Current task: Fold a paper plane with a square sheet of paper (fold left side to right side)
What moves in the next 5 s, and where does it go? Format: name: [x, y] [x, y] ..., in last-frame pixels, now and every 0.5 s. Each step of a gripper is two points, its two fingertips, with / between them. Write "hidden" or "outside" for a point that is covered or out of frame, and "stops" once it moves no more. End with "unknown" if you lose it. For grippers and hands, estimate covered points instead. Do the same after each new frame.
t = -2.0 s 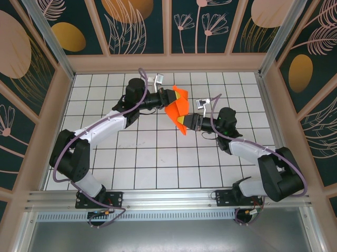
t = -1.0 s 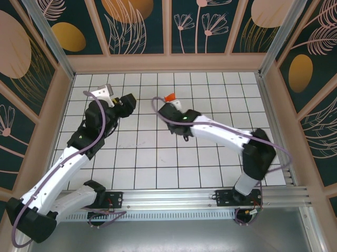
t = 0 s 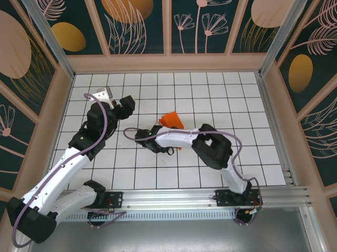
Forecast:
orange paper sheet: [173, 128] [172, 130] [172, 129] [173, 130] [175, 133] [177, 137] [174, 137] [174, 137] [174, 134] [172, 136] [172, 137]
robot's left gripper: [116, 102]/[130, 97] [137, 114]/[148, 110] [157, 128]/[167, 124] [167, 123]/[168, 123] [171, 127]/[171, 127] [173, 128]/[173, 128] [169, 128]/[169, 128] [157, 121]/[163, 121] [163, 135]/[171, 138] [172, 142]/[182, 147] [168, 145]/[177, 149]
robot's right gripper: [171, 142]/[178, 132] [174, 125]/[193, 119] [189, 118]/[204, 119] [192, 121]/[203, 123] [185, 125]/[193, 127] [179, 125]/[184, 126] [179, 127]/[181, 127] [181, 127]/[181, 127] [181, 125]/[182, 125] [179, 127]/[180, 127] [179, 127]/[180, 127]

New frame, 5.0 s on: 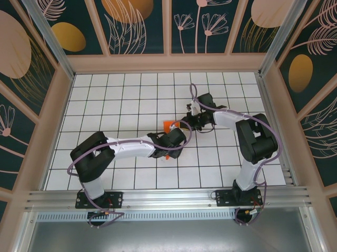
robot's left gripper: [168, 145]/[177, 149] [169, 147]/[176, 150] [173, 148]/[175, 149] [177, 145]/[178, 145] [175, 144]/[175, 144] [176, 144]/[176, 144] [174, 144]/[175, 144] [173, 145]/[173, 145] stops
robot's right gripper: [179, 127]/[180, 127] [179, 128]/[180, 128] [178, 127]/[182, 129] [180, 124]/[187, 126] [181, 122]/[189, 126] [182, 128]/[189, 132] [177, 132]/[184, 135] [175, 136]/[182, 139] [171, 132]/[178, 134] [172, 132]/[180, 135] [171, 135]/[178, 138]

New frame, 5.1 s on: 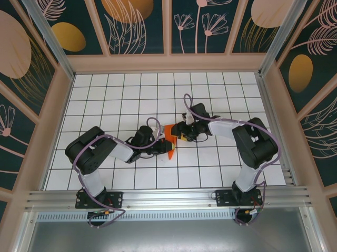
robot's left gripper: [174, 147]/[174, 147] [174, 147]/[174, 147] [173, 147]/[175, 146] [172, 141]/[174, 141] [169, 144]/[171, 144] [169, 144]/[169, 144] [168, 145]/[168, 145] [169, 145]/[169, 145] [167, 143]/[169, 143] [168, 142]/[173, 144] [164, 144]/[173, 147]

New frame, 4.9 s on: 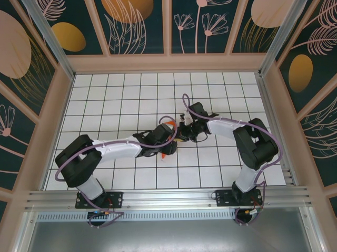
orange paper sheet: [168, 137] [168, 137] [171, 137] [175, 134] [178, 134] [180, 135] [181, 134] [181, 134] [181, 134] [182, 133] [183, 132]
robot's left gripper: [165, 143]/[174, 146] [166, 145]/[172, 147] [168, 146]/[169, 146] [173, 144]/[173, 144] [176, 144]/[176, 144] [177, 145]/[178, 145] [179, 144]/[179, 144] [179, 144]/[180, 144] [172, 138]/[176, 137] [173, 133]/[176, 131] [177, 130]/[178, 130]
robot's right gripper: [173, 138]/[174, 138] [173, 138]/[174, 138] [172, 138]/[175, 139] [182, 126]/[191, 130] [182, 132]/[190, 136] [180, 136]/[188, 140] [179, 133]/[186, 137] stops

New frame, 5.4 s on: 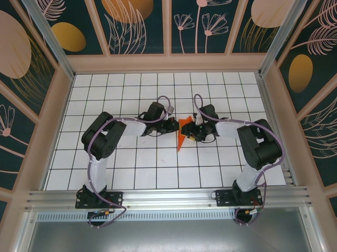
robot's right gripper: [182, 133]/[188, 136] [195, 124]/[196, 125] [194, 122]/[194, 122] [193, 121]/[194, 121] [193, 121]/[193, 121] [193, 121]/[193, 121] [192, 120]/[194, 121] [186, 118]/[187, 119] [184, 124]/[184, 124] [185, 126]/[185, 126] [185, 127]/[186, 128]

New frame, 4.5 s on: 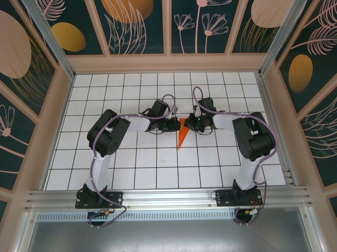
robot's left gripper: [180, 128]/[180, 128] [180, 128]/[180, 128] [171, 128]/[174, 127] [184, 134]/[187, 134] [183, 140]/[185, 140] [183, 143]/[185, 143] stops
robot's right gripper: [185, 126]/[185, 126] [185, 127]/[186, 128] [185, 128]/[186, 128] [185, 128]/[186, 128] [185, 128]/[186, 128] [185, 128]/[186, 128] [185, 128]/[186, 128] [188, 127]/[189, 127] [184, 130]/[184, 130] [182, 135]/[182, 135] [186, 127]/[187, 127]

